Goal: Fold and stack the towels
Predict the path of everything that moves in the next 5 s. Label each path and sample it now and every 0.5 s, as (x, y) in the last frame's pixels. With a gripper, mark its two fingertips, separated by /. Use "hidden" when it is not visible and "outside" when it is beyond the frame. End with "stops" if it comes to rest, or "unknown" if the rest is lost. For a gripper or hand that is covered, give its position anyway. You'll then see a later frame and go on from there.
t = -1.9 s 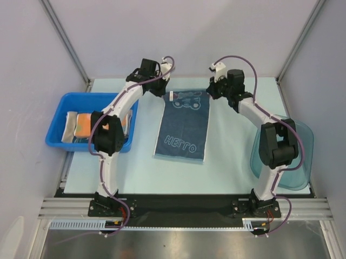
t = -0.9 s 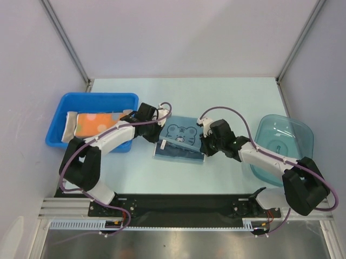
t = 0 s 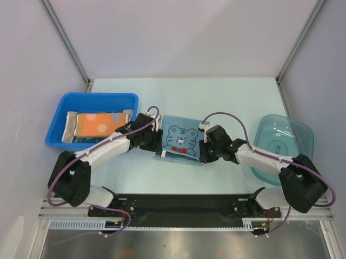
robot's left gripper: (153, 148)/(161, 150) (153, 155)/(160, 156) (153, 155)/(161, 156) (153, 152)/(162, 152) (155, 157)/(164, 156) (158, 157)/(164, 156) (162, 154)/(162, 154) (165, 139)/(165, 139) (160, 158)/(160, 158) (160, 164)/(160, 164) (159, 164)/(161, 164)
robot's right gripper: (200, 160)/(203, 159) (202, 160)/(207, 160) (202, 161)/(206, 161) (211, 159)/(211, 159) (210, 159)/(210, 159) (210, 160)/(210, 160) (211, 160)/(211, 160) (211, 135)/(211, 135) (212, 154)/(212, 154) (212, 162)/(212, 162) (211, 165)/(214, 165)

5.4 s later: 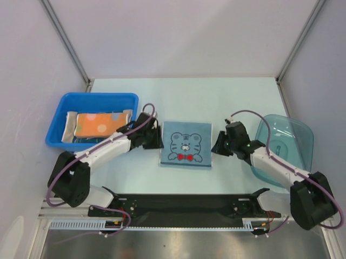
blue towel with tiger print: (186, 144) (186, 144) (186, 143) (186, 143) (186, 143) (186, 143) (186, 141) (188, 137) (189, 138) (190, 143) (190, 145)
robot's left gripper: (156, 147)/(163, 147) (166, 127)/(172, 127) (165, 125)/(172, 125) (163, 113)/(171, 117) (160, 118)/(167, 122) (161, 118)/(165, 121) (166, 121)/(166, 121) (167, 114)/(167, 114) (164, 117)/(164, 117) (165, 135)/(165, 135) (166, 149)/(166, 149)
robot's right gripper: (212, 150)/(214, 150) (209, 129)/(210, 130) (207, 126)/(209, 126) (206, 115)/(211, 115) (209, 123)/(213, 122) (209, 123)/(210, 123) (211, 122)/(211, 122) (212, 113)/(212, 113) (215, 118)/(215, 118) (215, 132)/(215, 132) (215, 143)/(215, 143)

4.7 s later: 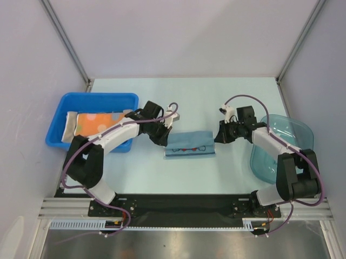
blue towel with tiger print: (190, 145) (190, 146) (190, 146) (190, 146) (190, 146) (190, 146) (190, 146) (190, 146) (191, 146) (169, 138) (139, 127)
robot's left gripper: (167, 145)/(167, 145) (166, 150)/(166, 150) (166, 154)/(167, 154) (166, 148)/(170, 151) (164, 154)/(170, 156) (169, 137)/(176, 138) (157, 132)/(169, 132) (160, 152)/(171, 151) (171, 150)/(171, 150) (158, 138)/(158, 138) (117, 122)/(117, 122)
robot's right gripper: (215, 140)/(215, 140) (216, 146)/(216, 146) (216, 150)/(220, 149) (212, 142)/(215, 143) (211, 151)/(214, 151) (210, 135)/(212, 136) (211, 128)/(215, 128) (212, 127)/(221, 127) (211, 128)/(227, 127) (211, 128)/(226, 127) (209, 129)/(224, 128)

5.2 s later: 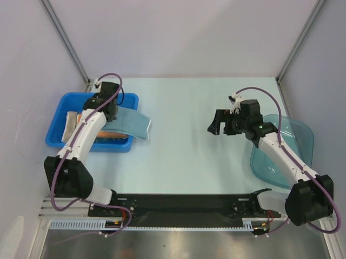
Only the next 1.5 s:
blue towel with tiger print: (125, 122) (115, 121) (106, 120) (105, 120)
robot's left gripper: (102, 119)/(102, 119) (84, 119)/(85, 119) (80, 98)/(97, 95) (135, 101)/(151, 107)
robot's right gripper: (208, 129)/(223, 129) (205, 125)/(220, 124) (205, 120)/(220, 120) (215, 105)/(231, 106)

